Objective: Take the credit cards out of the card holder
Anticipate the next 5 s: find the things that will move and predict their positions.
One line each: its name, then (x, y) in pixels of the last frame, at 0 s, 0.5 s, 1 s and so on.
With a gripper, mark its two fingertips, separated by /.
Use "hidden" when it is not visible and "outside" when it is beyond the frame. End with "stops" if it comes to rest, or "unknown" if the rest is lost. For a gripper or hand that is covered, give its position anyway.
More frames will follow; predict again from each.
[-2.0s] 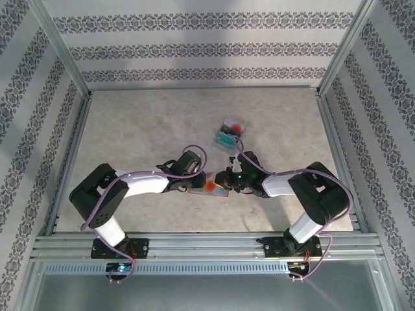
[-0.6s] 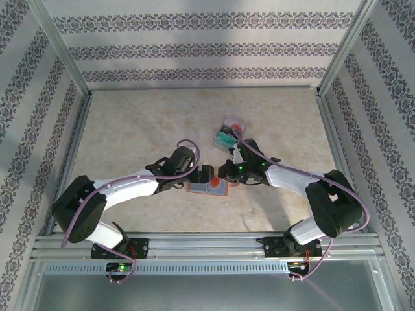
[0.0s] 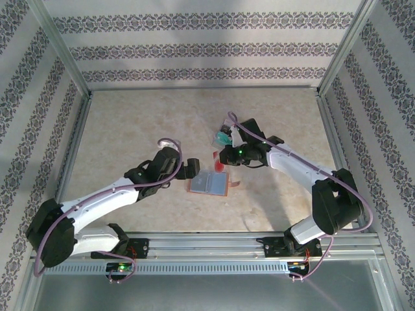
white card with red circles: (219, 162) (224, 148) (230, 135) (236, 127) stops
robot's left gripper: (174, 163)/(196, 163) (165, 166)/(187, 165) (164, 167)/(187, 166) (165, 167)/(187, 167) (165, 168)/(187, 167) (165, 169)/(187, 168) (164, 168)/(186, 168) (163, 167)/(185, 166) (161, 166)/(183, 164) stops
robot's right gripper: (220, 160)/(221, 160) (225, 146)/(225, 146) (230, 133)/(230, 133) (237, 123)/(237, 123) (236, 120)/(236, 119) (237, 122)/(237, 122) (234, 123)/(234, 122) (232, 121)/(232, 121) (233, 123)/(233, 123) stops

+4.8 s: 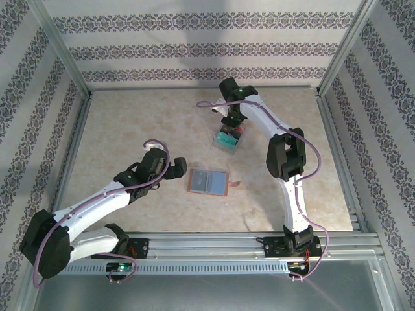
black credit card: (231, 132) (231, 132) (231, 132) (230, 131) hidden hidden hidden (198, 183) stops
robot's left gripper: (160, 165)/(182, 163) (160, 165)/(181, 163) (159, 165)/(181, 163) (159, 165)/(180, 163) (156, 165)/(177, 161) (151, 164)/(173, 160) (142, 168)/(163, 162) (137, 171)/(158, 162) stops
robot's right gripper: (233, 125)/(235, 123) (234, 124)/(235, 124) (235, 125)/(237, 122) (233, 125)/(237, 120) (226, 133)/(236, 126) (218, 159)/(230, 154) (206, 176)/(218, 172) (195, 185)/(210, 181) (191, 185)/(207, 181) (192, 186)/(206, 182) (196, 186)/(207, 184)

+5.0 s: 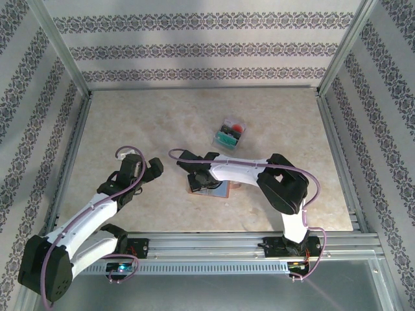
robot's left gripper: (137, 173)/(157, 164) (137, 172)/(157, 163) (141, 169)/(161, 161) (147, 170)/(167, 164) (152, 172)/(172, 166) (153, 171)/(173, 166) (157, 169)/(176, 166) (176, 177)/(190, 175) (183, 179)/(190, 178) (191, 179)/(195, 178) (193, 181)/(195, 181)
robot's right gripper: (196, 186)/(207, 184) (205, 187)/(217, 184) (215, 187)/(224, 184) (223, 184)/(232, 182) (227, 182)/(234, 180) (226, 178)/(232, 175) (228, 173)/(235, 171) (216, 176)/(223, 176) (207, 180)/(213, 181) stops

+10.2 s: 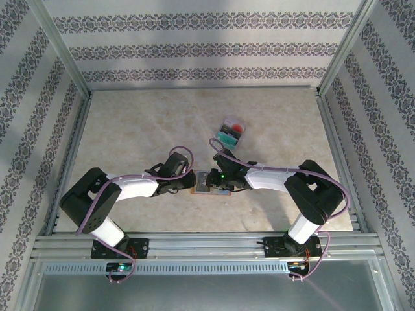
robot's left gripper: (194, 180)/(195, 180) (193, 181)/(195, 180) (193, 180)/(194, 180) (193, 181)/(194, 180) (193, 180)/(195, 180) (193, 179)/(195, 179) (194, 179)/(195, 179) (193, 176)/(195, 176) (193, 175)/(195, 175) (202, 171)/(204, 171) (203, 177)/(205, 177)
robot's right gripper: (208, 183)/(212, 184) (206, 181)/(210, 182) (206, 180)/(209, 181) (205, 177)/(207, 178) (207, 177)/(208, 177) (210, 178)/(210, 178) (211, 178)/(212, 178) stops

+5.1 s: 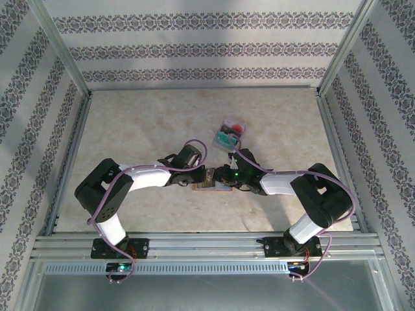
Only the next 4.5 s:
black credit card: (207, 178) (207, 177) (207, 177) (208, 177) (209, 177) (212, 174) (219, 168) (226, 156) (230, 143) (230, 133)
robot's left gripper: (203, 177)/(205, 177) (203, 177)/(205, 176) (203, 176)/(205, 176) (201, 176)/(203, 176) (197, 176)/(204, 176) (190, 170)/(206, 171) (182, 161)/(203, 163) (165, 161)/(187, 162) (159, 161)/(182, 161) (159, 160)/(182, 161)
robot's right gripper: (212, 176)/(215, 178) (210, 174)/(212, 176) (211, 175)/(212, 176) (212, 175)/(213, 176) (213, 175)/(213, 176) (214, 176)/(215, 176) (221, 171)/(221, 171) (229, 157)/(229, 157) (233, 143)/(233, 143) (233, 129)/(233, 129)

